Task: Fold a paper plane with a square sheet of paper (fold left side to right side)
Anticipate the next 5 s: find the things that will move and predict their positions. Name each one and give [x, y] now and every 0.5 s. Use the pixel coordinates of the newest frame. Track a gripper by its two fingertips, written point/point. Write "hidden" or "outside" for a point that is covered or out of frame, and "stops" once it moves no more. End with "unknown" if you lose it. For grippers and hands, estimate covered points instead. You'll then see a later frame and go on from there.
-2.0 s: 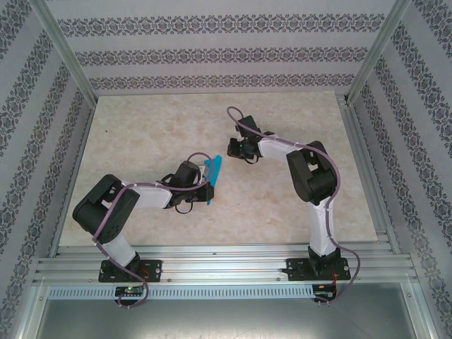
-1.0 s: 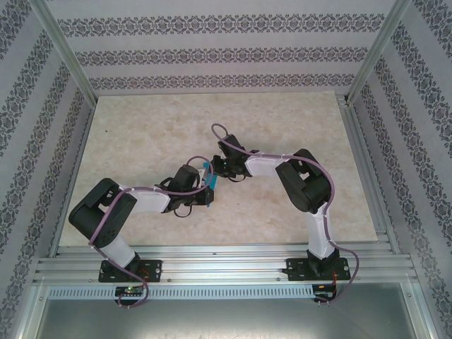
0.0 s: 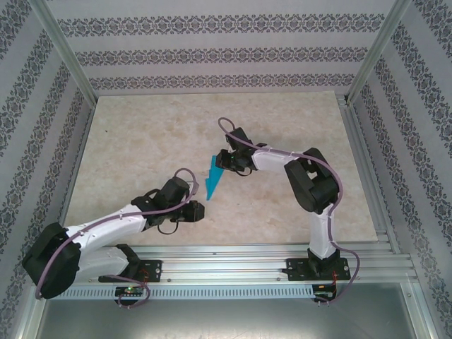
robot's left gripper: [199, 214]/[203, 214] [180, 188]/[185, 187] [181, 188]/[187, 186] [203, 185]/[208, 183] [187, 180]/[195, 178] [172, 189]/[183, 185] stops
robot's right gripper: [217, 164]/[222, 165] [210, 170]/[223, 169] [222, 178]/[228, 178] [237, 181]/[244, 183] [214, 167]/[222, 169] [203, 174]/[216, 174] [208, 181]/[219, 180] [209, 182]/[222, 180] [205, 181]/[221, 179] [206, 181]/[219, 180] [215, 182]/[216, 182]

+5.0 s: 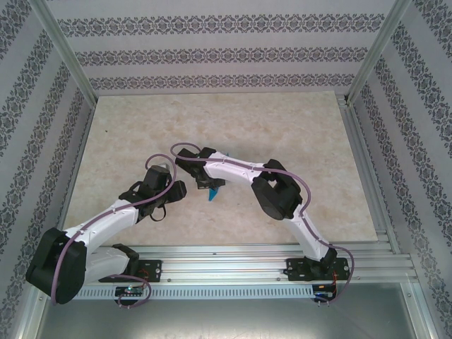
blue paper plane: [220, 173] [228, 171] [237, 177] [241, 170] [245, 161] [249, 136] stops
robot's left gripper: [170, 192]/[182, 189] [167, 193]/[180, 190] [161, 194]/[175, 191] [160, 194]/[173, 191] [156, 191]/[172, 187] [151, 192]/[174, 187] [151, 193]/[175, 188] [151, 192]/[176, 187] [151, 189]/[176, 184] [136, 174]/[162, 168] [125, 164]/[152, 161]
robot's right gripper: [215, 182]/[216, 182] [229, 176]/[229, 176] [238, 185]/[242, 184] [240, 188]/[245, 187] [248, 168]/[248, 168] [252, 143]/[253, 142] [250, 147]/[255, 146] [250, 147]/[255, 146] [250, 137]/[258, 136] [279, 138]/[299, 138] [310, 162]/[334, 169]

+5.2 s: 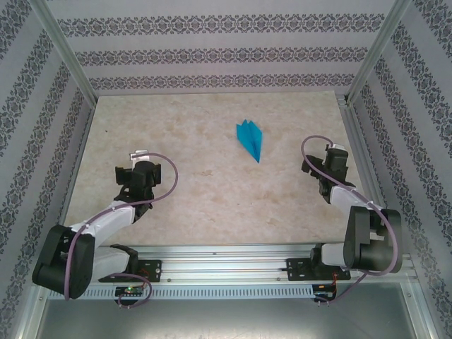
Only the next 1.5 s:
robot's left gripper: [124, 167]/[151, 165] [129, 159]/[155, 159] [135, 155]/[160, 156] [136, 154]/[161, 156]
robot's right gripper: [309, 159]/[332, 167] [296, 148]/[319, 150] [299, 148]/[323, 151] [299, 148]/[323, 150]

